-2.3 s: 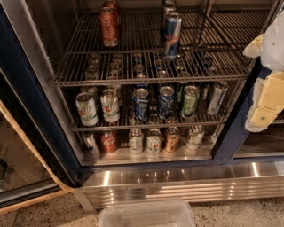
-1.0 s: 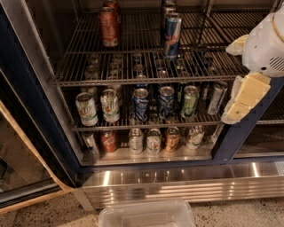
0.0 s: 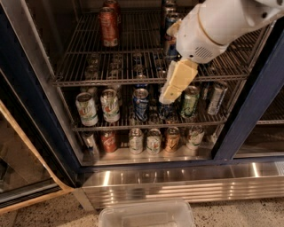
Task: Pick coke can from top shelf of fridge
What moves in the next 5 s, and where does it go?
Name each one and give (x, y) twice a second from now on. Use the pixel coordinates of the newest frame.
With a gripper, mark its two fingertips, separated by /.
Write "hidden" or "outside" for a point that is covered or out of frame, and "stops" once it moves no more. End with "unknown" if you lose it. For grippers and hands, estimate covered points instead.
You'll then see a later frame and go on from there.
robot gripper: (162, 102)/(167, 32) (155, 101)/(162, 30) (147, 100)/(157, 28) (137, 96)/(149, 24) (121, 87)/(137, 15) (119, 86)/(138, 15) (112, 81)/(136, 15) (107, 77)/(134, 15) (102, 69)/(133, 10) (94, 61)/(131, 4) (83, 53)/(125, 2)

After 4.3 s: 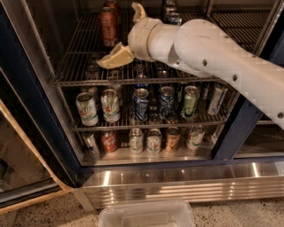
robot gripper: (98, 63)/(133, 5) (87, 56)/(127, 3) (75, 48)/(120, 1) (64, 44)/(113, 0) (52, 45)/(104, 0) (45, 44)/(98, 0) (45, 45)/(98, 0) (44, 47)/(97, 5) (49, 52)/(106, 19) (55, 56)/(113, 28) (57, 53)/(118, 27)

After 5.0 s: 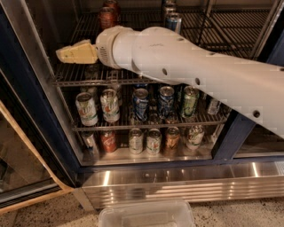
robot gripper: (57, 53)/(118, 27) (70, 48)/(129, 27) (76, 45)/(134, 26) (77, 40)/(135, 25) (75, 34)/(134, 24) (77, 29)/(134, 22) (76, 28)/(132, 20) (76, 28)/(131, 19) (76, 29)/(130, 19) (75, 27)/(129, 18) (73, 26)/(127, 17)

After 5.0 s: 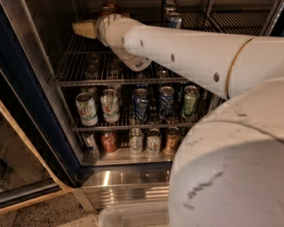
robot gripper: (73, 26)/(127, 17) (73, 26)/(128, 18) (74, 26)/(128, 18) (77, 26)/(131, 20) (81, 24)/(134, 20) (87, 22)/(133, 19) (93, 21)/(126, 19) (98, 19)/(122, 19) (99, 19)/(122, 19) (96, 19)/(120, 18) (93, 18)/(118, 18)

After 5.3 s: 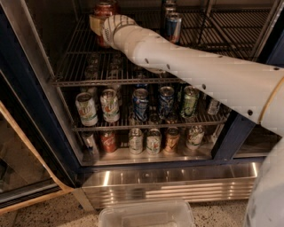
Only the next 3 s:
red coke can: (105, 25) (96, 26) (88, 29) (78, 27) (71, 29) (44, 29) (9, 27)
robot gripper: (91, 19)/(116, 18) (82, 20)/(108, 18) (72, 22)/(100, 20) (58, 20)/(90, 18) (50, 23)/(83, 19) (17, 23)/(58, 19) (0, 21)/(25, 14)

